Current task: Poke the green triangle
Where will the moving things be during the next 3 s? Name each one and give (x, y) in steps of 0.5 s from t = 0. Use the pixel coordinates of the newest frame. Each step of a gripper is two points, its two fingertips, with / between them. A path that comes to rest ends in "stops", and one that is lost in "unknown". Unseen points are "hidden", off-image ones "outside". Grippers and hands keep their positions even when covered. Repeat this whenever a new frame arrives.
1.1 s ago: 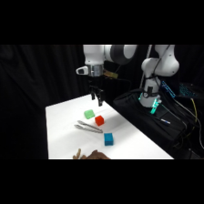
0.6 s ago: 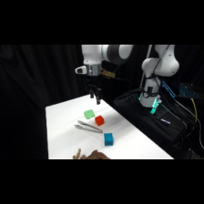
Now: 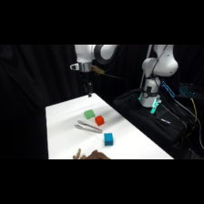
black robot gripper: (86, 93)/(90, 97) (85, 96)/(86, 98) (86, 104)/(86, 105) (87, 110)/(88, 111) (88, 111)/(88, 112) (87, 106)/(87, 106) (87, 94)/(87, 95)

